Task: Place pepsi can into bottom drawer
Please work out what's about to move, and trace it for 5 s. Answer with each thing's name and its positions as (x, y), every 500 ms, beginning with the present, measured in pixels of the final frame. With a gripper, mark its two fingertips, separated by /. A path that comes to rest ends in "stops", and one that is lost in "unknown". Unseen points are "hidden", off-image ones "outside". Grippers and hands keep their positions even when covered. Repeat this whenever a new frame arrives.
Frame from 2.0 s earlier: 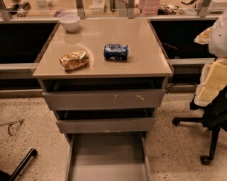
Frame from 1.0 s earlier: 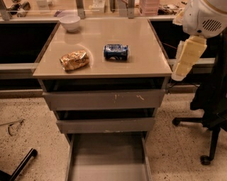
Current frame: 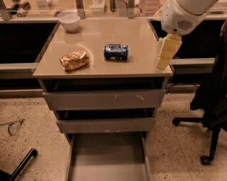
blue Pepsi can: (116, 52) (116, 52) (116, 52) (116, 52) (116, 52) (116, 52) (116, 52) (116, 52) (115, 51) (115, 48) (120, 35)
robot gripper with yellow fingers: (157, 71)/(154, 18) (137, 63)/(133, 16) (128, 61)/(125, 20) (125, 62)/(122, 25) (121, 62)/(118, 26) (117, 61)/(116, 29) (115, 61)/(116, 32) (113, 58)/(114, 37) (111, 53)/(112, 42) (111, 51)/(111, 39) (115, 38)/(116, 24)

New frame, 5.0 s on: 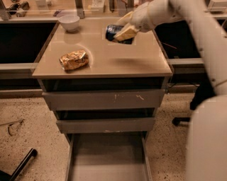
blue Pepsi can: (120, 35) (125, 33) (127, 38) (125, 46) (124, 63) (119, 86) (117, 97) (105, 111) (101, 119) (100, 121) (103, 127)
robot gripper with yellow fingers: (115, 38)/(116, 24) (119, 36)/(121, 21) (120, 41)/(123, 26) (119, 49)/(121, 34) (117, 66)/(120, 52) (112, 90)/(116, 75) (110, 100)/(114, 86) (100, 115)/(103, 101) (95, 122)/(99, 109) (94, 124)/(99, 112) (96, 130)/(102, 119)

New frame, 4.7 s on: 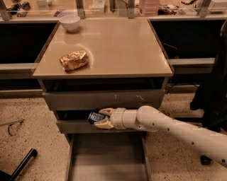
blue Pepsi can: (100, 121) (104, 131) (106, 140) (106, 147) (106, 155) (105, 165) (105, 166) (103, 166) (103, 166) stops
robot gripper with yellow fingers: (94, 124)/(99, 112) (97, 133)/(103, 122) (99, 142)/(106, 132) (100, 149)/(107, 139) (100, 157)/(106, 147) (100, 167)/(106, 157) (100, 168)/(106, 159) (98, 167)/(105, 158) (98, 167)/(104, 158) stops

